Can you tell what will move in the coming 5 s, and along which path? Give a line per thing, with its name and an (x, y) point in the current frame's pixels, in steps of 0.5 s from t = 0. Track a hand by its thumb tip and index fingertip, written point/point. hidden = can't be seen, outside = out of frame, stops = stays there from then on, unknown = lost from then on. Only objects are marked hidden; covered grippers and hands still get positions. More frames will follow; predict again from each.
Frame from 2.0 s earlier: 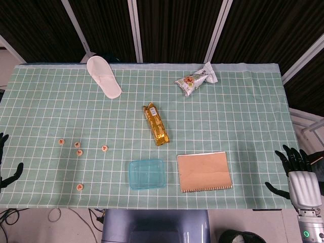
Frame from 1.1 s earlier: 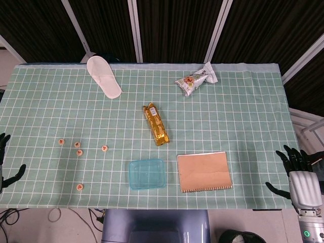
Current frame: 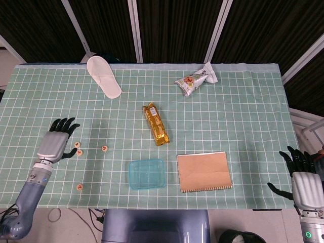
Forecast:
round wooden chess piece: (77, 145) (77, 145) (77, 145) (77, 145) (77, 145) (77, 145) (78, 144) (77, 143) (74, 151) (77, 151) (79, 152)
left robot hand: (76, 148)/(80, 125) (76, 146)/(79, 129) (75, 147)/(77, 134) (76, 148)/(78, 139) (77, 148)/(78, 140) (76, 148)/(77, 141) (77, 148)/(78, 141) (76, 147)/(77, 140) (72, 154)/(74, 147) (75, 155)/(77, 148) (78, 155)/(80, 148)
right robot hand: (268, 183)/(279, 151) (269, 182)/(282, 150) (270, 181)/(283, 150) (270, 181)/(283, 150) (270, 181)/(284, 150) (270, 181)/(284, 150) (271, 181)/(285, 150) (270, 181)/(285, 150) (270, 181)/(284, 151) (271, 181)/(286, 150) (272, 181)/(287, 150)

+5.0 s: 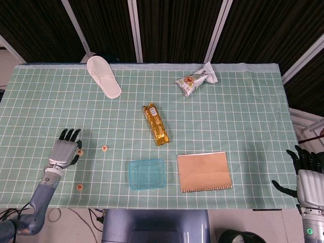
round wooden chess piece: (105, 148) (105, 148) (105, 148) (105, 148) (105, 148) (105, 148) (105, 148) (105, 148) (105, 149) (96, 148) (77, 149)
left robot hand: (78, 155)/(80, 148) (78, 155)/(81, 148) (77, 155)/(80, 146) (85, 149)/(90, 136) (96, 147)/(100, 135) (101, 150)/(105, 141) (103, 151)/(106, 143) (103, 151)/(106, 144) (103, 152)/(107, 144) (95, 151)/(98, 144) (76, 153)/(78, 145)
right robot hand: (272, 181)/(287, 150) (272, 180)/(287, 150) (272, 180)/(288, 150) (274, 179)/(289, 149) (275, 179)/(290, 149) stops

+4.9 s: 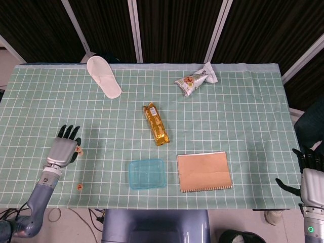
left robot hand: (76, 152)/(79, 145) (74, 154)/(76, 147) (76, 155)/(79, 147) (77, 155)/(80, 148) (77, 155)/(80, 147) (76, 155)/(79, 146) (58, 148)/(61, 138) (47, 146)/(49, 136) (56, 145)/(57, 136) (60, 146)/(61, 137) (61, 146)/(62, 139)

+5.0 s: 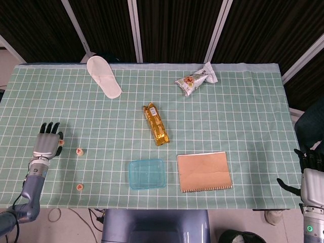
round wooden chess piece: (61, 142) (61, 143) (61, 143) (67, 145) (75, 150) (79, 152) (79, 151) (78, 150) (78, 150) hidden hidden
left robot hand: (61, 146)/(62, 139) (62, 147)/(62, 140) (61, 147)/(62, 140) (67, 148)/(69, 141) (74, 154)/(77, 147) (77, 155)/(80, 148) (78, 155)/(80, 148) (77, 154)/(80, 147) (77, 155)/(81, 147) (81, 157)/(84, 147) (83, 165)/(88, 155)

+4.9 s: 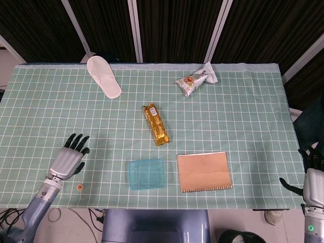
round wooden chess piece: (80, 187) (80, 187) (80, 187) (80, 187) (80, 187) (80, 187) (80, 187) (81, 184) (79, 168) (74, 151) (74, 148)
left robot hand: (84, 162)/(88, 152) (81, 181)/(86, 170) (80, 187)/(86, 178) (79, 189)/(85, 180) (78, 190)/(84, 181) (78, 191)/(83, 182) (78, 191)/(83, 182) (79, 188)/(84, 180) (78, 172)/(81, 164) (73, 156)/(76, 148) (73, 153)/(75, 145)
right robot hand: (279, 178)/(298, 149) (280, 178)/(299, 149) (280, 178)/(300, 150) (281, 178)/(302, 150) (282, 178)/(303, 150) stops

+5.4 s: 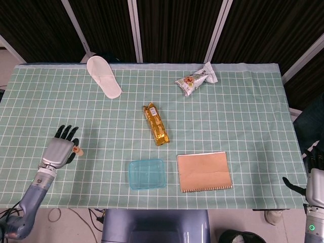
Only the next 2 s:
left robot hand: (74, 153)/(77, 145) (75, 153)/(78, 146) (75, 154)/(78, 146) (73, 153)/(77, 140) (69, 151)/(75, 133)
right robot hand: (283, 177)/(305, 150) (283, 177)/(305, 150) (283, 177)/(305, 150) (280, 177)/(301, 149) (276, 177)/(294, 147)

